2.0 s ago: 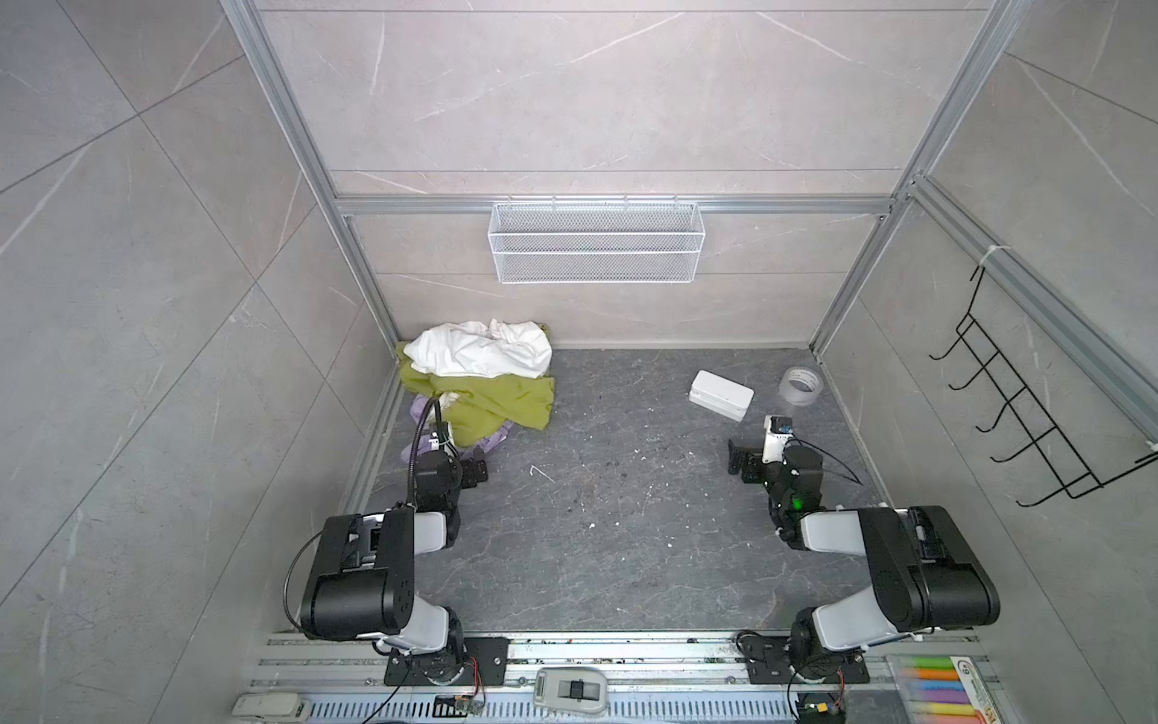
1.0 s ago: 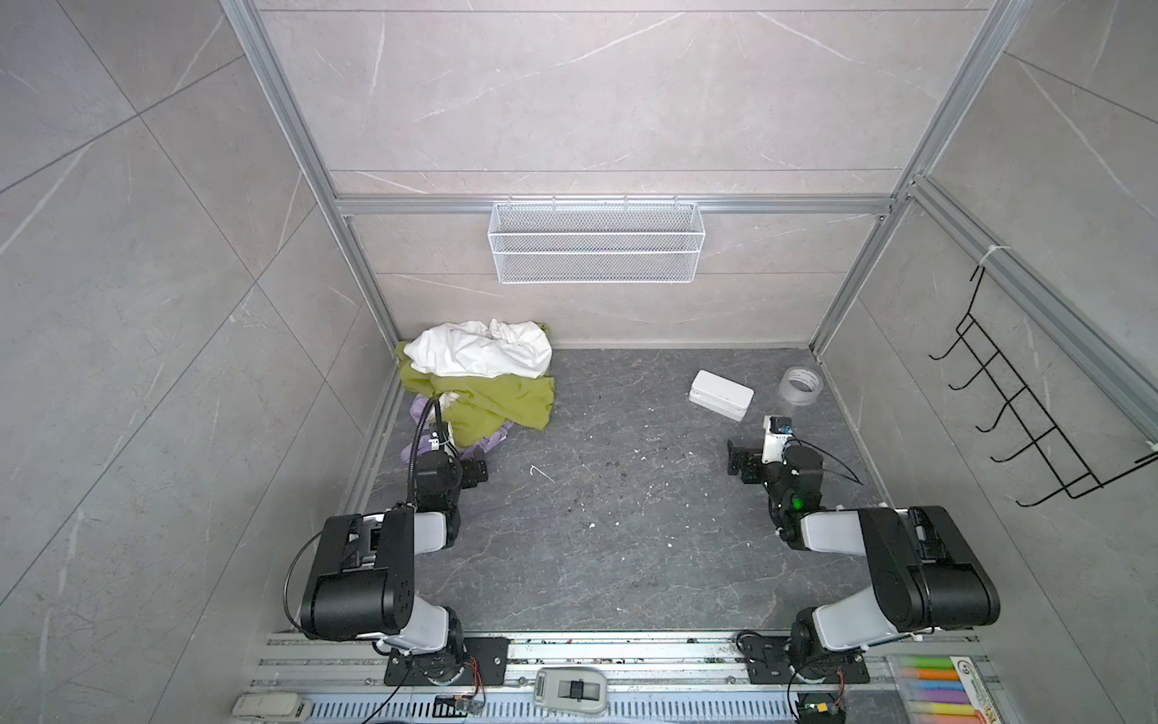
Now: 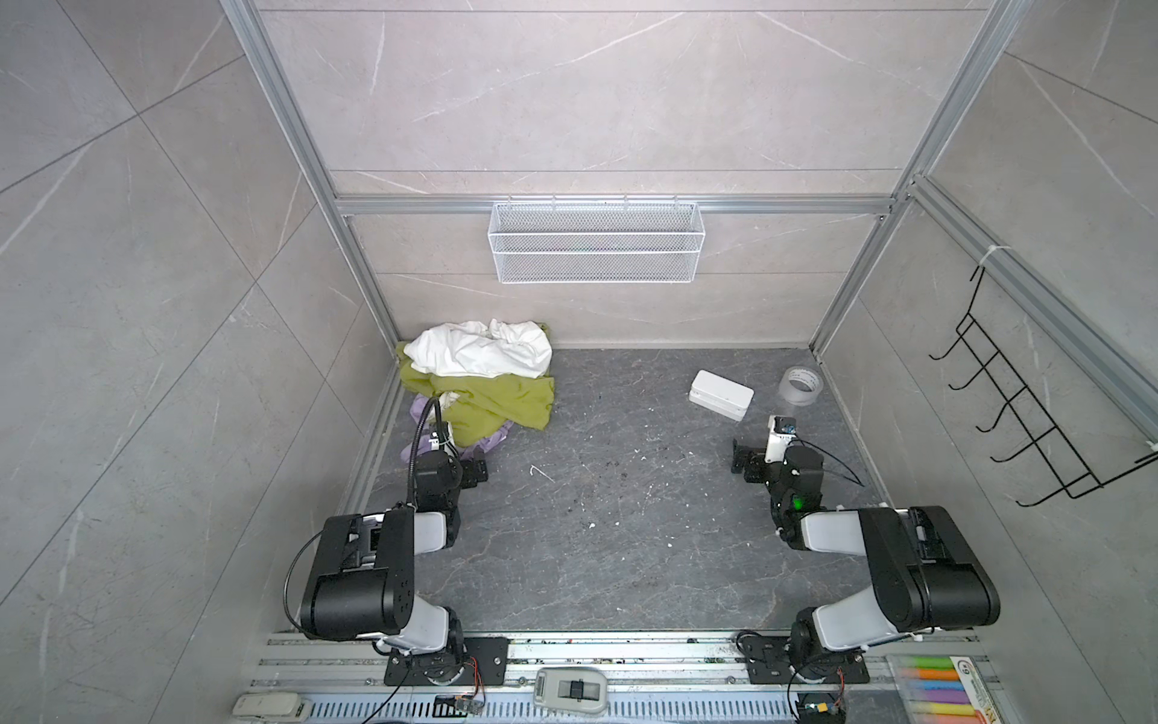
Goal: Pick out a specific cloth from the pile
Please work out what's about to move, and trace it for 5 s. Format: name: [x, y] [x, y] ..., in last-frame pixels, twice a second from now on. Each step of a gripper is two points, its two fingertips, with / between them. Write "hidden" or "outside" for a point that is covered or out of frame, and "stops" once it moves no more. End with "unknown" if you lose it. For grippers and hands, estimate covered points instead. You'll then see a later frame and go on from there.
left gripper: [463, 460]/[485, 460] [462, 448]/[482, 445] [449, 430]/[469, 439] [428, 428]/[447, 443] [415, 433]/[432, 446] [413, 425]/[429, 440] [418, 427]/[432, 440] [420, 429]/[432, 442] [420, 430]/[431, 442] [420, 429]/[426, 437] [416, 424]/[422, 429]
right gripper: [735, 440]/[751, 447] [742, 419]/[758, 427] [692, 408]/[709, 418] [654, 408]/[673, 417] [603, 438]/[627, 438] [575, 449]/[603, 447] [572, 449]/[599, 447] [566, 453]/[595, 449] [563, 453]/[592, 449] [558, 450]/[587, 447] [550, 458]/[579, 456]

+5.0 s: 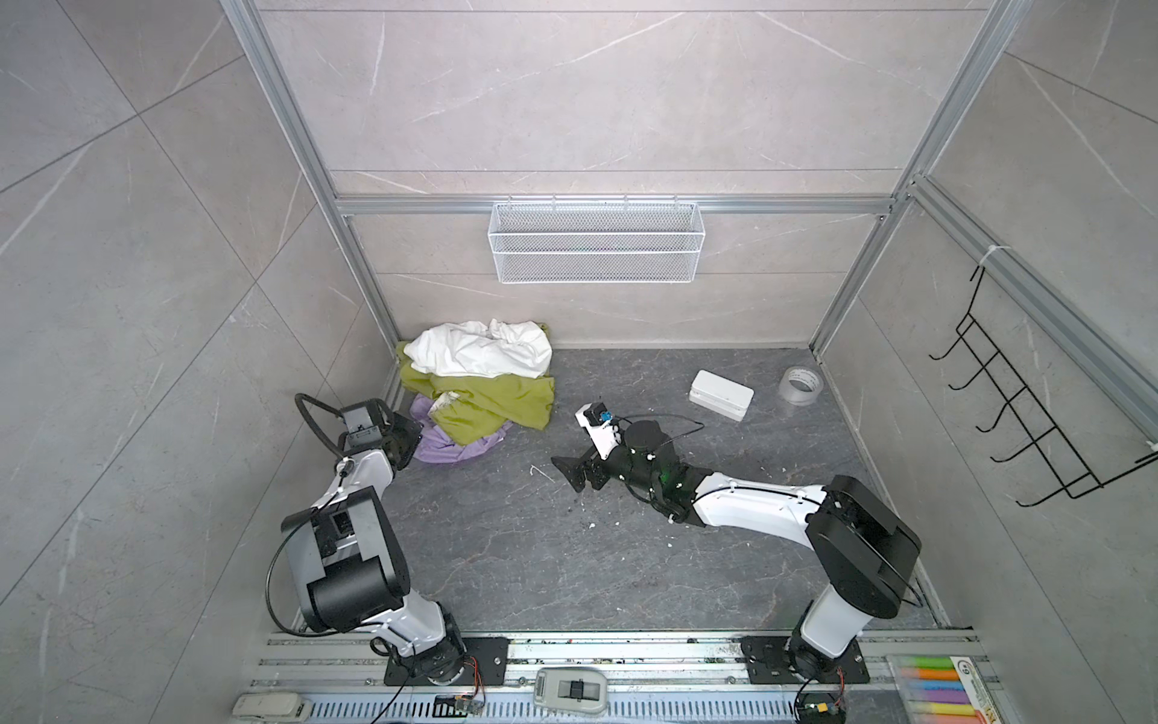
purple cloth: [456, 429] [452, 427] [449, 425] [446, 422] [440, 415] [434, 407] [426, 398] [420, 396] [428, 411] stops
left gripper: [416, 424]/[422, 429] [413, 416]/[418, 422] [407, 400]/[413, 405] [404, 392]/[410, 398] [399, 375]/[405, 380] [394, 365]/[399, 370] [382, 351]/[388, 356] [376, 340]/[382, 346] [398, 360]/[403, 366] [409, 367]/[414, 373] [411, 370]/[417, 375]
right gripper: [550, 458]/[579, 456] [545, 462]/[574, 458] [541, 462]/[570, 458] [538, 462]/[567, 458] [535, 464]/[564, 460] [534, 465]/[563, 460] [533, 465]/[562, 460] [532, 465]/[561, 460] [493, 471]/[522, 468] [440, 456]/[469, 453] [412, 435]/[438, 433]

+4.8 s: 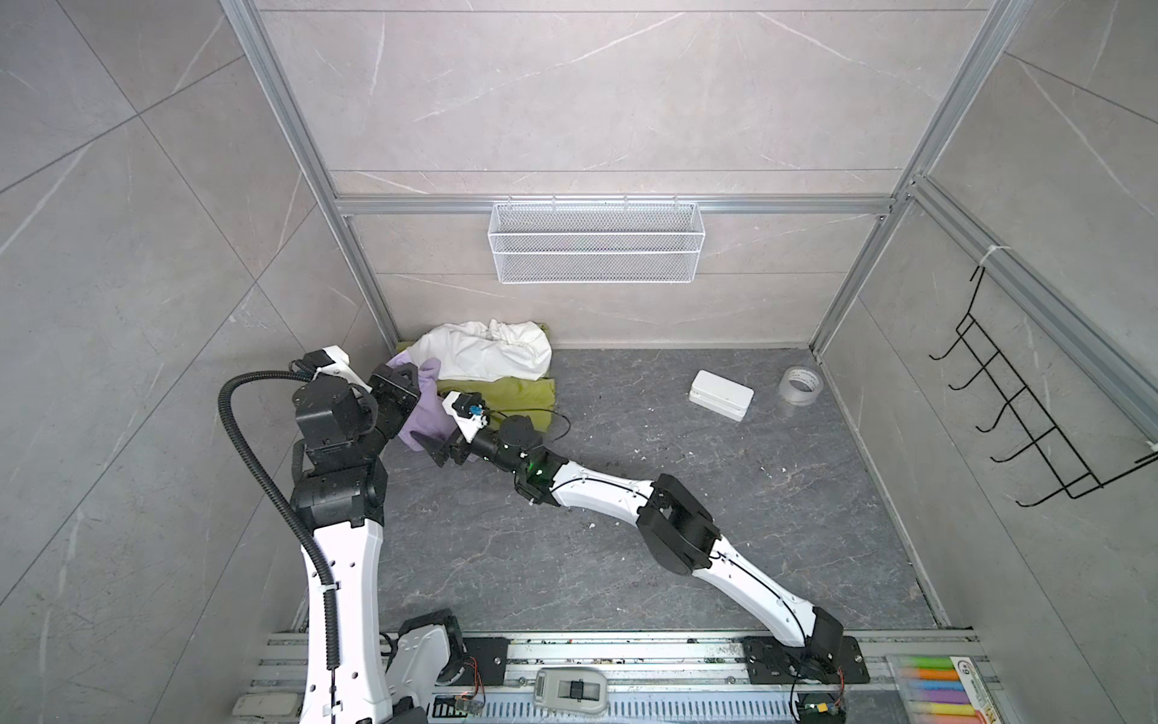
purple cloth: [422, 409] [420, 405] [420, 405] [427, 413] [432, 419] [436, 424] [447, 431] [473, 433] [509, 441] [547, 452] [570, 465]
left gripper: [411, 369]/[416, 375] [413, 371]/[418, 376] [413, 371]/[418, 376] [411, 368]/[417, 373] [409, 364]/[415, 370] [405, 359]/[410, 365] [402, 354]/[407, 359] [409, 351]/[415, 357] [439, 360]/[444, 366] [472, 371]/[476, 378] [496, 388]/[500, 396]
right gripper: [411, 433]/[440, 433] [414, 440]/[436, 433] [425, 433]/[432, 431] [429, 428]/[436, 425] [434, 425]/[440, 420] [445, 422]/[450, 417] [462, 424]/[467, 419] [489, 426]/[495, 422] [529, 427]/[534, 423] [571, 430]/[576, 425] [600, 434]/[605, 429]

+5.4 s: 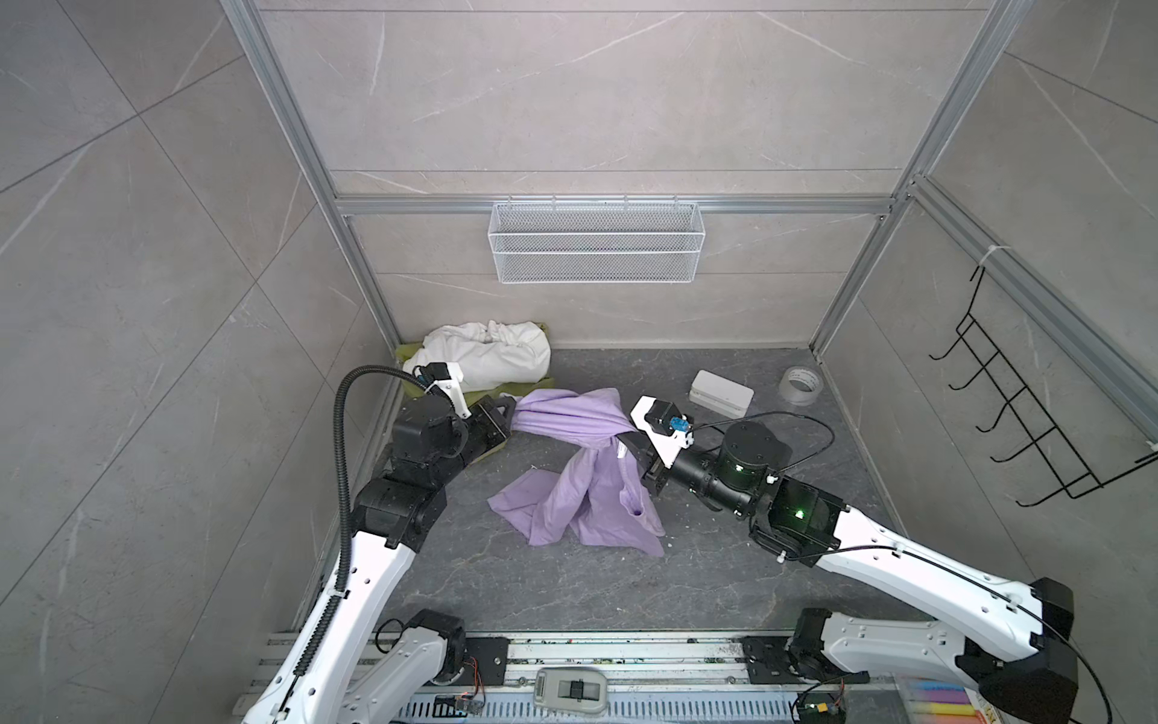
purple cloth: [583, 474] [597, 494] [600, 517] stops
left gripper: [510, 404]/[514, 411] [534, 436]/[537, 443] [532, 476]/[536, 483] [527, 494]/[531, 501] [525, 504]/[528, 511] [525, 508]/[528, 516] [521, 506]/[527, 520] [509, 478]/[521, 508] [494, 459]/[510, 483] [473, 450]/[493, 462] [459, 450]/[480, 453]
right gripper: [617, 438]/[622, 433] [640, 465]/[646, 460] [637, 498]/[643, 492] [628, 515]/[634, 510] [621, 524]/[626, 518] [618, 531]/[624, 524] [618, 537]/[629, 526] [643, 506]/[662, 497] [691, 467]/[708, 469] [731, 448]/[747, 454] [742, 443]/[758, 451]

